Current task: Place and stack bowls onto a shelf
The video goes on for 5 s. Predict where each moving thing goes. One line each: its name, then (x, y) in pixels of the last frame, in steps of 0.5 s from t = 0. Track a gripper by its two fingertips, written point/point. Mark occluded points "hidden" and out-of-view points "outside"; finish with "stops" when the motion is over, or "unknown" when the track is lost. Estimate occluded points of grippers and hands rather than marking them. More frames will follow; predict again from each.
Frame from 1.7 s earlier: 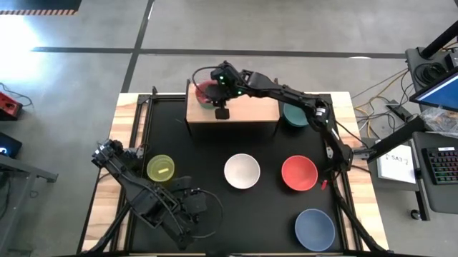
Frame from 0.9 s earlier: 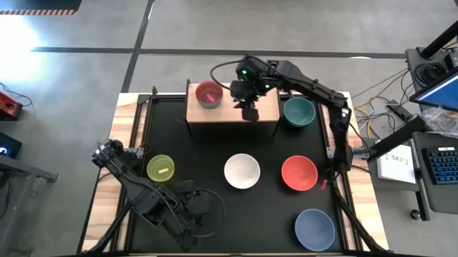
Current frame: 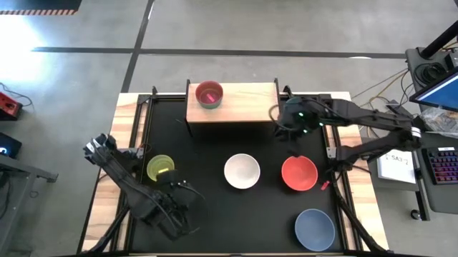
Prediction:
yellow translucent bowl: (160, 168) (160, 168) (160, 168) (160, 168) (161, 167) (167, 171) (196, 180) (224, 197) (239, 221) (251, 228) (260, 216)
left gripper: (179, 199)/(164, 190) (170, 188)/(153, 181) (164, 178)/(147, 173) (158, 178)/(150, 169) (155, 175)/(154, 172) (159, 177)/(159, 175) (186, 187)/(186, 185) (210, 205)/(211, 203) (223, 226)/(224, 223) (233, 231)/(235, 229) (243, 217)/(245, 216)
right gripper: (281, 138)/(279, 124) (284, 146)/(283, 131) (283, 146)/(282, 131) (281, 143)/(281, 131) (281, 143)/(281, 131) (280, 144)/(281, 131) (283, 152)/(278, 141) (288, 171)/(274, 164) (288, 193)/(273, 182) (282, 206)/(272, 191) (284, 218)/(273, 212)

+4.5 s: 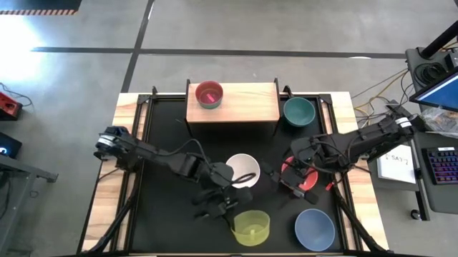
yellow translucent bowl: (251, 228) (260, 216) (263, 213) (265, 211) (264, 203) (261, 202) (247, 152) (233, 125) (218, 105) (207, 88) (208, 91)
left gripper: (233, 231)/(235, 229) (243, 217)/(245, 216) (238, 212)/(248, 210) (233, 208)/(251, 205) (237, 198)/(253, 197) (248, 190)/(255, 181) (231, 188)/(236, 179) (213, 185)/(217, 174) (196, 182)/(198, 168) (181, 179)/(182, 162) (176, 177)/(178, 160)
right gripper: (282, 206)/(272, 191) (284, 218)/(273, 212) (283, 215)/(277, 211) (283, 211)/(280, 210) (281, 211)/(278, 209) (277, 211)/(276, 208) (257, 165)/(257, 162) (239, 139)/(239, 136) (222, 118)/(221, 116) (208, 101)/(208, 98) (208, 101)/(208, 93)

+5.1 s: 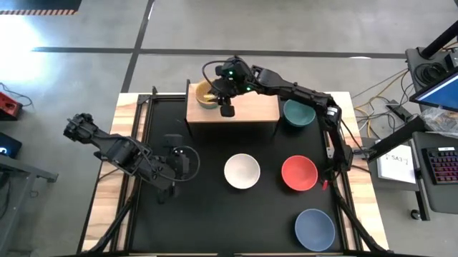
left gripper: (175, 176)/(177, 160) (185, 185)/(188, 168) (191, 186)/(195, 170) (195, 181)/(199, 165) (199, 175)/(202, 159) (200, 171)/(204, 155) (199, 170)/(202, 153) (197, 170)/(200, 153) (189, 169)/(194, 153) (179, 168)/(184, 153) (175, 167)/(180, 152)
right gripper: (208, 101)/(208, 92) (240, 111)/(238, 97) (265, 121)/(262, 106) (274, 121)/(270, 109) (284, 122)/(279, 111) (290, 123)/(283, 113) (293, 121)/(283, 112) (301, 113)/(289, 107) (305, 105)/(294, 101) (306, 102)/(298, 98) (304, 100)/(301, 97)

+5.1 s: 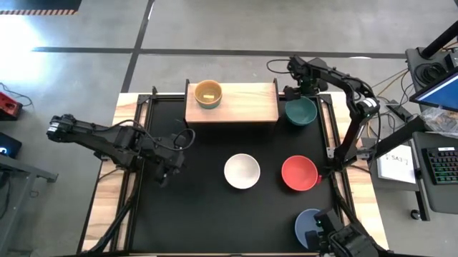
teal bowl: (301, 111) (300, 111) (300, 114) (298, 115) (292, 109) (292, 107) (292, 101) (294, 79) (283, 54) (271, 77) (259, 96)
left gripper: (175, 167)/(180, 151) (175, 168)/(180, 152) (176, 168)/(181, 153) (176, 168)/(181, 153) (176, 170)/(181, 154) (176, 171)/(181, 155) (176, 171)/(181, 155) (176, 171)/(181, 155) (177, 171)/(182, 156) (188, 172)/(189, 156) (197, 172)/(196, 157)
right gripper: (303, 100)/(301, 97) (303, 100)/(301, 98) (304, 102)/(303, 100) (303, 104)/(302, 102) (301, 101)/(301, 99) (303, 100)/(302, 98) (304, 96)/(303, 94) (307, 76)/(306, 74) (301, 56)/(300, 54) (287, 75)/(286, 73) (275, 91)/(274, 89)

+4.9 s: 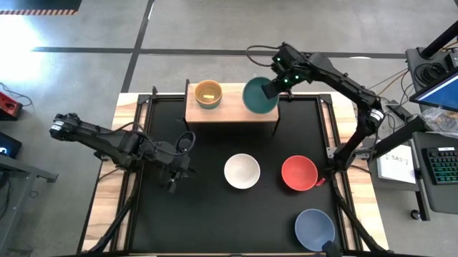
left gripper: (196, 172)/(195, 157) (201, 174)/(199, 159) (202, 174)/(201, 159) (203, 175)/(201, 160) (204, 175)/(204, 159) (210, 177)/(213, 162) (220, 183)/(226, 169) (225, 185)/(232, 173) (227, 183)/(233, 175) (227, 179)/(231, 173) (227, 173)/(228, 171)
right gripper: (276, 91)/(276, 89) (272, 92)/(271, 90) (272, 93)/(271, 90) (271, 92)/(267, 89) (273, 93)/(264, 87) (276, 99)/(267, 91) (282, 110)/(273, 102) (289, 115)/(281, 105) (293, 119)/(285, 110) (294, 122)/(286, 112) (295, 124)/(287, 114)

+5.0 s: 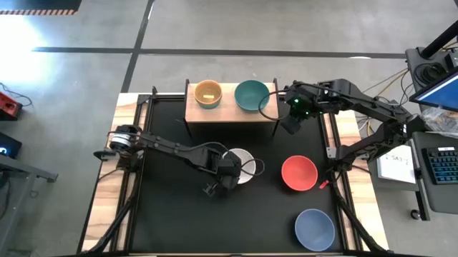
white bowl: (238, 166) (240, 138) (246, 92) (248, 88) (248, 94) stops
left gripper: (227, 173)/(228, 171) (227, 147)/(229, 145) (234, 106)/(235, 103) (243, 106)/(243, 102) (246, 109)/(247, 101) (247, 113)/(247, 103) (239, 134)/(241, 123) (233, 161)/(238, 150) (230, 183)/(237, 172) (229, 190)/(236, 180) (228, 198)/(235, 188)
right gripper: (295, 124)/(287, 114) (297, 127)/(290, 117) (299, 130)/(292, 120) (299, 132)/(292, 122) (299, 132)/(292, 122) (299, 135)/(292, 125) (300, 146)/(292, 137) (299, 164)/(290, 155) (297, 180)/(287, 171) (296, 182)/(286, 175) (295, 185)/(285, 178)

